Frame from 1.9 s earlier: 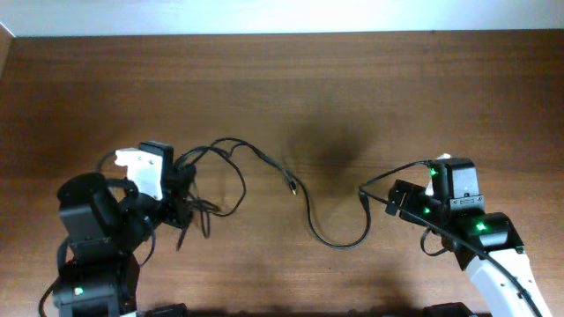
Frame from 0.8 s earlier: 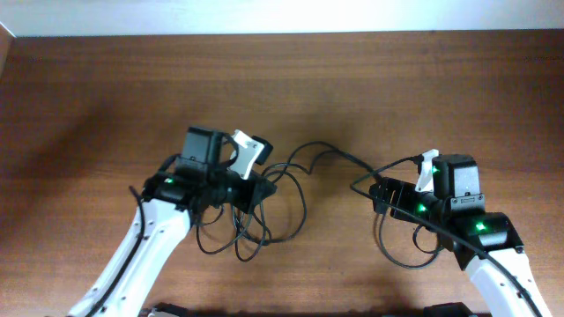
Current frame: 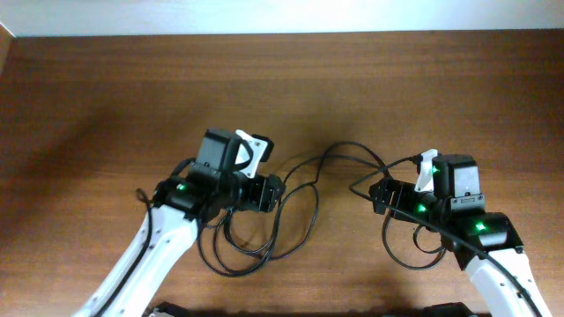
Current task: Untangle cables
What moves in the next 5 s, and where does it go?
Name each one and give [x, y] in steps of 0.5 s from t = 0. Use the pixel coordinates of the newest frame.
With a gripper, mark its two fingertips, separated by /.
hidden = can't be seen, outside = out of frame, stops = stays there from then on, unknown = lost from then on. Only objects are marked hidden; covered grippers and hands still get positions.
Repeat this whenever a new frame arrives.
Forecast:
black cable 1: [273, 225] [273, 224] [273, 224] [273, 224] [273, 224] [277, 224] [308, 198] [322, 196] [310, 189] [299, 181] [299, 176]
robot's left gripper: [258, 180]/[285, 190] [205, 177]/[251, 185] [180, 182]/[229, 177] stops
robot's right gripper: [372, 190]/[410, 198] [366, 190]/[403, 198] [358, 196]/[393, 198] [315, 201]/[346, 194] [310, 205]/[311, 205] [320, 212]/[320, 212] [327, 197]/[327, 197] [342, 201]/[342, 201] [346, 188]/[347, 188] [308, 177]/[308, 177] [308, 178]/[308, 178]

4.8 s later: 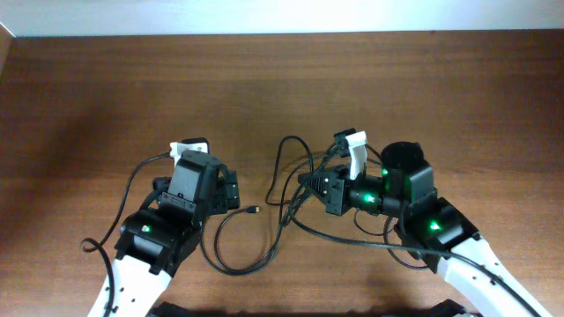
black cable 1: [293, 176] [309, 177] [326, 177] [339, 178] [341, 177] [340, 177] [338, 179] [337, 179] [334, 179] [334, 179] [366, 164]
robot's left gripper: [179, 182]/[228, 177] [179, 182]/[228, 177] [179, 182]/[228, 177] [191, 184]/[239, 180] [275, 192]/[302, 218] [271, 183]/[299, 211] [262, 175]/[295, 199] [260, 174]/[295, 190] [272, 165]/[305, 182] [201, 159]/[243, 169] [212, 166]/[253, 174]
robot's right gripper: [300, 178]/[300, 178] [345, 180]/[345, 180] [360, 177]/[360, 177] [358, 179]/[358, 179] [359, 178]/[359, 178] [357, 180]/[357, 180] [355, 184]/[355, 184] [354, 185]/[354, 185] [353, 186]/[353, 186] [353, 187]/[353, 187] [359, 178]/[359, 178]

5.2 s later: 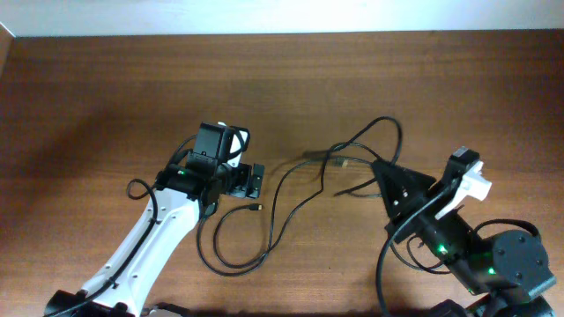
black cable 1: [370, 157] [449, 160] [507, 180] [507, 180] [526, 192] [530, 204] [531, 216] [531, 225] stops
robot's right gripper: [377, 161]/[377, 161] [448, 145]/[448, 145] [508, 162]/[508, 162] [495, 160]/[495, 160] [528, 165]/[528, 165] outside outside outside [533, 151]/[553, 186] [391, 148]/[422, 158] [334, 180]/[365, 180]

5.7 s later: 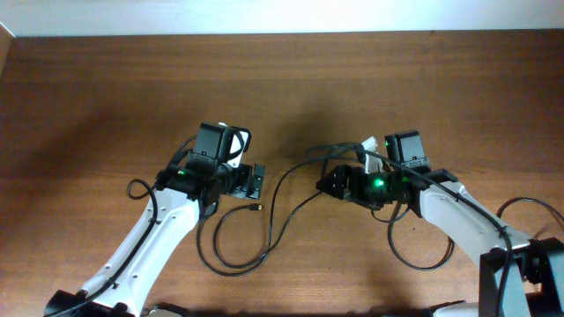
black cable 2 (thin, gold plugs): [295, 203] [295, 203] [302, 203] [329, 211] [347, 225] [350, 234] stops
black cable 3 (thick): [320, 217] [320, 217] [321, 216] [325, 218] [329, 222] [330, 224] [330, 225] [330, 225] [330, 225] [325, 220] [310, 206]
robot's left gripper: [220, 169]/[261, 177] [220, 169]/[261, 177] [220, 169]/[261, 177] [220, 169]/[261, 177] [220, 169]/[261, 177] [220, 169]/[261, 177] [220, 168]/[261, 177] [268, 182]/[295, 206] [280, 188]/[302, 213] [296, 205]/[296, 205] [262, 175]/[262, 175]
robot's right gripper: [317, 186]/[341, 196] [305, 195]/[323, 207] [313, 209]/[313, 209] [350, 212]/[350, 213] [368, 219]/[368, 219] [375, 225]/[375, 225] stops

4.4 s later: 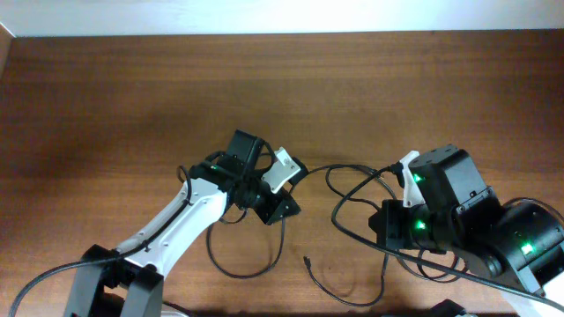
black cable 2 (thin, gold plugs): [355, 238] [353, 238] [368, 226] [419, 192] [464, 162] [485, 160] [493, 163] [487, 170] stops
black cable 3 (thick): [329, 224] [314, 210] [304, 200] [302, 200] [300, 199] [300, 199] [300, 199] [300, 199] [300, 199] [303, 196] [305, 193]
robot's left gripper: [294, 206]/[300, 212] [271, 179]/[271, 179] [254, 176]/[254, 176] [248, 179]/[258, 177] [248, 181]/[256, 180] [251, 181]/[253, 181] [251, 181]/[253, 181] [251, 181]/[253, 181] [251, 183]/[251, 183] [269, 175]/[269, 175] [275, 169]/[275, 169]
robot's right gripper: [372, 224]/[372, 224] [372, 223]/[372, 223] [371, 210]/[371, 210] [432, 133]/[432, 133] [501, 102]/[501, 102] outside outside [530, 114]/[546, 134] [442, 115]/[455, 126] [332, 134]/[346, 145] [290, 140]/[303, 155]

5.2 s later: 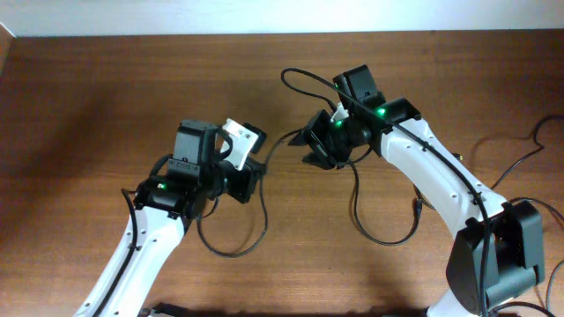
black cable 3 (thick): [304, 193] [302, 195] [309, 192] [309, 172] [333, 128] [361, 89] [379, 91] [395, 96] [408, 104] [422, 113] [430, 118]
robot's left gripper: [264, 168]/[264, 168] [266, 177]/[266, 177] [280, 174]/[280, 174] [264, 159]/[297, 184] stops
robot's right gripper: [290, 143]/[301, 157] [284, 133]/[294, 148] [290, 138]/[292, 140] [283, 110]/[283, 110] [311, 32]/[311, 32] [383, 7]/[383, 7] [400, 11]/[400, 11] [466, 22]/[466, 22] [496, 75]/[496, 75] [514, 84]/[517, 96] [504, 90]/[509, 103]

